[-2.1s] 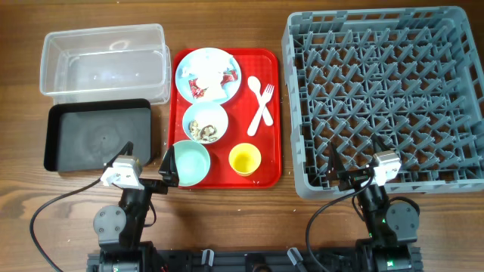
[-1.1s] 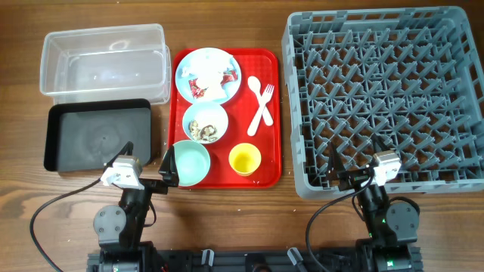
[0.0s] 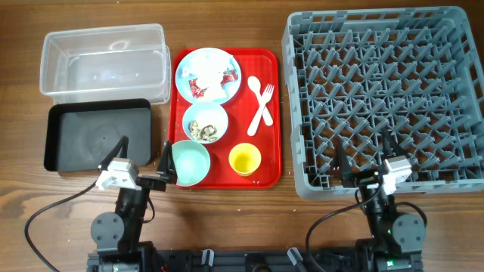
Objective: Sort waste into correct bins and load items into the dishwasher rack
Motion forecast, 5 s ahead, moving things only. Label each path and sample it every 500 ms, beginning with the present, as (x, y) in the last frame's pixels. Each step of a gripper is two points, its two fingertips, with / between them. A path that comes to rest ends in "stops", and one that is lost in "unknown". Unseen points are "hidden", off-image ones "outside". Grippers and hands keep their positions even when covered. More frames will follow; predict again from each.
light blue bowl: (205, 122) (205, 122) (205, 122) (205, 123) (206, 123) (206, 123) (206, 123) (206, 123) (196, 115) (154, 114) (110, 119)
red wrapper: (212, 82) (212, 82) (212, 82) (212, 82) (188, 74) (125, 62) (126, 73) stops
crumpled white napkin: (209, 76) (209, 76) (209, 76) (209, 76) (183, 67) (111, 61) (113, 78) stops
rice and food scraps: (204, 128) (204, 128) (204, 128) (205, 128) (206, 128) (206, 128) (206, 128) (207, 128) (196, 121) (150, 129) (101, 150)
robot's left gripper: (127, 137)/(168, 141) (110, 106)/(154, 106) (203, 49)/(235, 63) (194, 66)/(220, 80) (205, 56)/(205, 56) (109, 65)/(111, 58) (142, 59)/(172, 44) (224, 121)/(243, 124) (228, 120)/(228, 120) (140, 102)/(140, 102) (110, 110)/(110, 110)
robot's right gripper: (338, 138)/(381, 128) (343, 99)/(393, 84) (322, 68)/(362, 60) (320, 73)/(359, 65) (320, 73)/(359, 65) (320, 73)/(359, 65) (320, 73)/(359, 65) (320, 74)/(359, 66) (319, 75)/(357, 68) (318, 76)/(356, 69) (318, 81)/(356, 75)

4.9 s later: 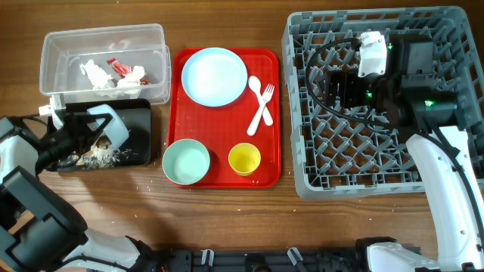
light blue bowl: (110, 125) (111, 112) (114, 114) (145, 107) (199, 106) (213, 123) (213, 123) (210, 122) (284, 50) (335, 22) (328, 40)
rice and food scraps: (99, 155) (104, 144) stops
robot's left gripper: (111, 116)/(111, 116) (106, 104)/(106, 103) (99, 102)/(99, 102) (115, 97)/(115, 97) (230, 118)/(230, 118) (180, 106)/(202, 102) (134, 114)/(157, 100) (141, 118)/(163, 105) (138, 121)/(166, 103) stops
robot's right gripper: (318, 81)/(356, 75) (318, 80)/(356, 76) (318, 79)/(356, 74) (318, 77)/(356, 73) (317, 75)/(354, 72) (274, 64)/(304, 58) (221, 113)/(244, 109) (229, 115)/(237, 115) (257, 63)/(257, 63) (359, 10)/(359, 10) (316, 35)/(328, 20)

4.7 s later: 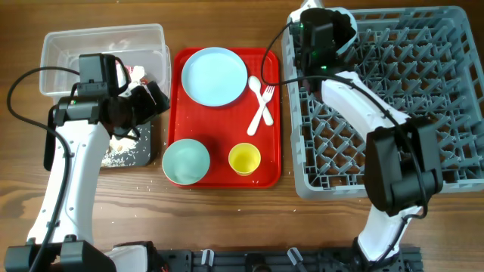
light blue bowl: (338, 32) (321, 45) (310, 53) stops
mint green bowl: (186, 162) (186, 162) (186, 162) (186, 162) (191, 144) (212, 73) hidden (340, 80) (338, 84) (330, 96) (318, 122)
robot's left gripper: (136, 120)/(167, 100) (136, 120)/(167, 100) (136, 120)/(167, 100) (111, 111)/(145, 88) (48, 125)/(76, 90) stops
robot's right gripper: (345, 18)/(345, 17) (299, 41)/(317, 19) (206, 91)/(225, 63) (191, 133)/(209, 120) (198, 157)/(207, 151) (316, 31)/(316, 31) (384, 72)/(384, 72) (361, 82)/(361, 82) (358, 85)/(358, 84) (325, 103)/(343, 91) (251, 95)/(283, 76)

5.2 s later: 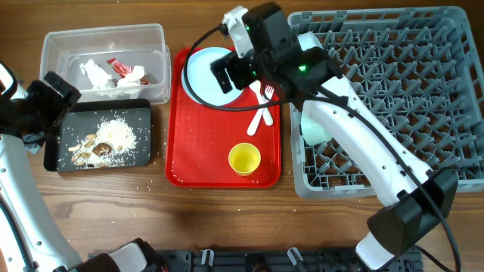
light blue plate: (215, 77) (215, 77) (215, 77) (213, 77) (206, 91) (217, 38) (330, 18) (363, 22) (355, 38) stops
robot's left gripper: (49, 126)/(77, 91) (49, 126)/(77, 91) (49, 126)/(77, 91) (49, 126)/(77, 91) (49, 126)/(77, 91) (49, 126)/(77, 91) (49, 126)/(77, 91) (49, 126)/(77, 92) (49, 123)/(77, 88) (161, 108)/(194, 94) (226, 151)/(250, 149)
robot's right gripper: (211, 68)/(244, 46) (204, 71)/(237, 51) (205, 66)/(239, 50) (230, 87)/(242, 87) (237, 95)/(237, 95) (264, 28)/(264, 28) (390, 11)/(390, 11) (344, 25)/(385, 11) (295, 28)/(335, 18) (295, 34)/(334, 24) (298, 37)/(337, 27)

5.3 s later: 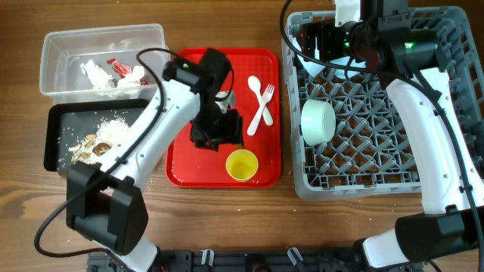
yellow cup: (242, 165) (232, 131) (215, 84) (213, 69) (267, 96) (332, 157) (323, 169) stops
white plastic fork: (261, 110) (261, 110) (261, 110) (261, 110) (261, 110) (261, 110) (261, 110) (261, 110) (261, 110) (257, 109) (269, 104)
white plastic spoon: (260, 100) (260, 100) (260, 100) (260, 100) (260, 100) (260, 100) (260, 100) (260, 100) (260, 100) (257, 100) (249, 102)
robot's left gripper: (220, 148)/(243, 146) (229, 169)/(229, 169) (206, 81)/(206, 81) (206, 82)/(206, 81) (192, 95)/(204, 83) (164, 102)/(189, 87) (164, 102)/(188, 88) (160, 103)/(187, 88) (143, 109)/(174, 94) stops
robot's right gripper: (298, 37)/(337, 27) (296, 38)/(335, 28) (247, 50)/(257, 37) (206, 85)/(208, 76) (299, 66)/(321, 70) (317, 164)/(343, 168) (310, 156)/(341, 162) (265, 54)/(294, 55) (252, 99)/(271, 99) (251, 102)/(256, 102) (256, 86)/(257, 86)

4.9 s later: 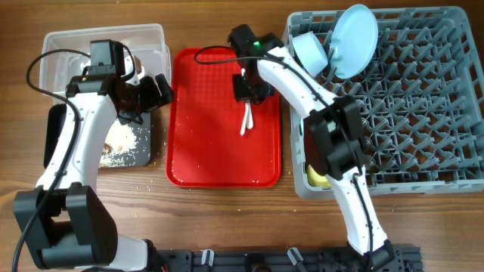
white plastic fork: (247, 109) (330, 89) hidden hidden hidden hidden (343, 134) stops
white plastic spoon: (248, 102) (250, 102) (250, 102) (250, 102) (250, 102) (250, 103) (322, 95) (358, 112) (343, 139) stops
robot's right gripper: (248, 100)/(249, 100) (330, 71)/(331, 70) (354, 108)/(369, 104) (246, 61)/(269, 55) (240, 81)/(254, 81) (245, 84)/(249, 84) (269, 54)/(270, 54) (352, 101)/(367, 101) (373, 52)/(426, 57) (374, 64)/(425, 68) (346, 137)/(383, 138)

